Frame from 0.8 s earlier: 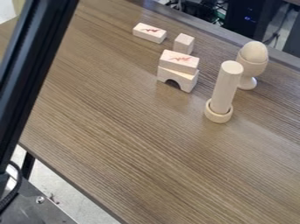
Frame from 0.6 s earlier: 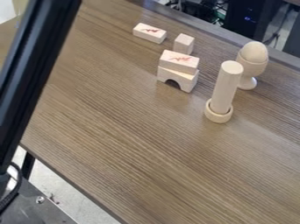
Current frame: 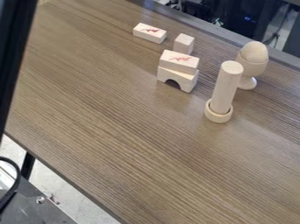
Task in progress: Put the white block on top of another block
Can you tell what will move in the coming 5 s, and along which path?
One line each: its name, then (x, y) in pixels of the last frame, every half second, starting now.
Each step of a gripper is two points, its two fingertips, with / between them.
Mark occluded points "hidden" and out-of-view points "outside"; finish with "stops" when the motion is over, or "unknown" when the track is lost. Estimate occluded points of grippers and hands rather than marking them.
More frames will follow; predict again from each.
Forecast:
white wooden block with red scribble: (179, 62) (179, 62) (179, 62) (179, 62) (179, 62) (179, 62) (184, 45) (182, 20) (167, 19) (160, 22) (159, 21)
black robot gripper: outside (204, 33)/(217, 15) (194, 41)/(208, 24) (185, 49)/(199, 33) (176, 63)/(191, 47) (174, 72)/(190, 54) (179, 53)/(190, 40) (177, 26)/(185, 16) (163, 25)/(170, 15) (157, 28)/(164, 18) (155, 27)/(163, 18)

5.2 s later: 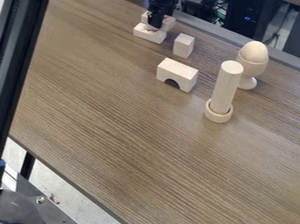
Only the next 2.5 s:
white wooden block with red scribble: (158, 21) (153, 19) (151, 20) (150, 24) stops
black robot gripper: (155, 26)/(162, 17) (149, 25)/(156, 15) (147, 26)/(154, 17) (145, 31)/(154, 20) (140, 38)/(157, 19) (139, 10)/(154, 0)

